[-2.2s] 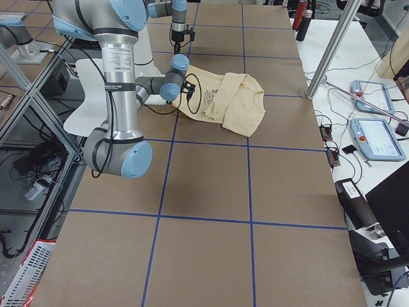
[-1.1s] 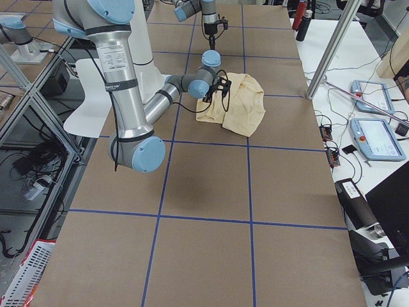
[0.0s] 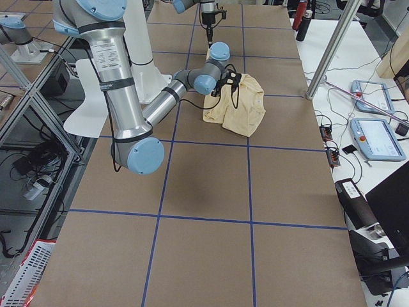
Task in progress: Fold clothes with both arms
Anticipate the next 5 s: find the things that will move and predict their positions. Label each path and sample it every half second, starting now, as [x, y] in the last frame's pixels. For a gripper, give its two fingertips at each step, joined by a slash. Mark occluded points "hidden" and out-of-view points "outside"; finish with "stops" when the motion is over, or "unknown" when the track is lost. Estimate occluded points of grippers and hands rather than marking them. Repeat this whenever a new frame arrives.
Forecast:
robot's left gripper: [211, 49]/[211, 49] [223, 48]/[223, 48] [238, 59]/[238, 59] [249, 67]/[249, 67] [254, 72]/[254, 73] [254, 73]/[254, 73] [255, 73]/[255, 73] [255, 72]/[255, 74] [253, 63]/[254, 66] [251, 58]/[252, 61] [251, 57]/[252, 60]
robot's right gripper: [218, 95]/[218, 95] [229, 97]/[229, 97] [243, 104]/[243, 104] [249, 111]/[249, 111] [251, 115]/[251, 115] [252, 117]/[252, 118] [252, 116]/[252, 117] [253, 114]/[251, 119] [252, 105]/[248, 118] [231, 105]/[225, 118] [219, 111]/[213, 122]

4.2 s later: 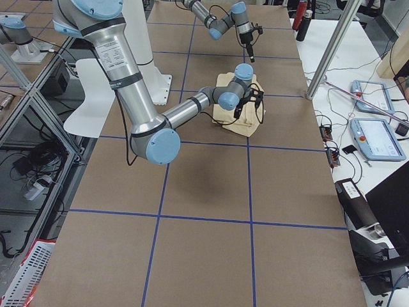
robot's right gripper: [244, 105]/[239, 118] [224, 108]/[218, 120] [218, 113]/[212, 124] [217, 113]/[211, 123] [212, 116]/[211, 118] [211, 116]/[211, 116] [212, 114]/[210, 119] [215, 114]/[209, 122] [214, 118]/[210, 124] [212, 121]/[212, 122] [209, 117]/[209, 118]

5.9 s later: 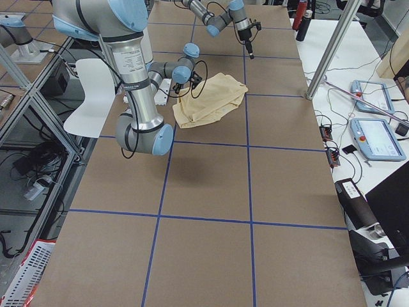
robot's left gripper: [251, 56]/[252, 60] [251, 56]/[252, 60] [243, 56]/[243, 60] [221, 66]/[222, 71] [215, 72]/[217, 78] [218, 72]/[219, 78] [219, 73]/[220, 78] [220, 74]/[220, 78] [220, 75]/[221, 79] stops
robot's right gripper: [177, 93]/[177, 94] [176, 87]/[173, 91] [204, 80]/[197, 90] [223, 83]/[217, 95] [226, 85]/[219, 97] stops

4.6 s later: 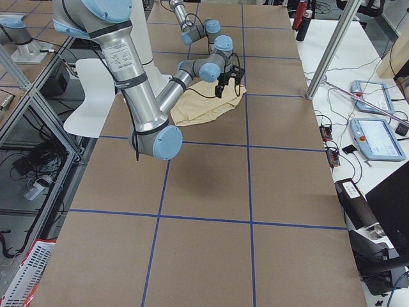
pale yellow shirt: [206, 101] [206, 101] [212, 99] [217, 98] [223, 96] stops
robot's left gripper: [221, 77]/[221, 77] [224, 76]/[224, 77] [237, 77]/[237, 77] [249, 79]/[249, 80] [255, 83]/[255, 83] [258, 79]/[259, 81] [262, 62]/[264, 68] [255, 53]/[255, 59] [251, 50]/[251, 55] stops
robot's right gripper: [226, 86]/[220, 98] [226, 87]/[220, 98] [227, 87]/[220, 99] [227, 88]/[220, 100] [227, 89]/[221, 101] [229, 89]/[222, 100] [230, 87]/[225, 99] [221, 86]/[219, 98] [207, 90]/[206, 100] [205, 96]/[204, 103] [203, 98]/[202, 105]

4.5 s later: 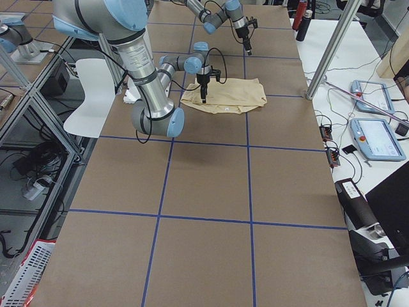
robot's right gripper: [205, 96]/[204, 103] [203, 98]/[202, 105] [200, 100]/[199, 107] [198, 99]/[197, 106] [196, 99]/[195, 106] [196, 99]/[196, 107] [197, 101]/[197, 109] [198, 104]/[198, 112] [198, 103]/[198, 111] [200, 98]/[200, 106] [199, 95]/[200, 103]

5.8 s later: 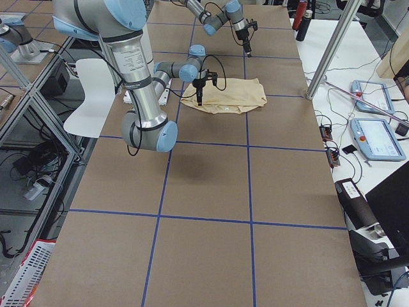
robot's left gripper: [250, 53]/[250, 58] [250, 53]/[250, 58] [250, 52]/[250, 58] [250, 52]/[250, 58] [250, 52]/[250, 58] [250, 52]/[250, 58] [250, 53]/[250, 58] [249, 53]/[249, 58] [248, 54]/[248, 59] [242, 55]/[242, 59] [223, 59]/[226, 60]
robot's right gripper: [200, 99]/[200, 106] [200, 102]/[200, 107] [198, 104]/[198, 105] [198, 105]/[198, 105] [196, 106]/[196, 106] [191, 110]/[191, 110] [191, 108]/[190, 110] [205, 92]/[202, 101] [221, 81]/[219, 93] [219, 80]/[217, 93] [214, 83]/[210, 97]

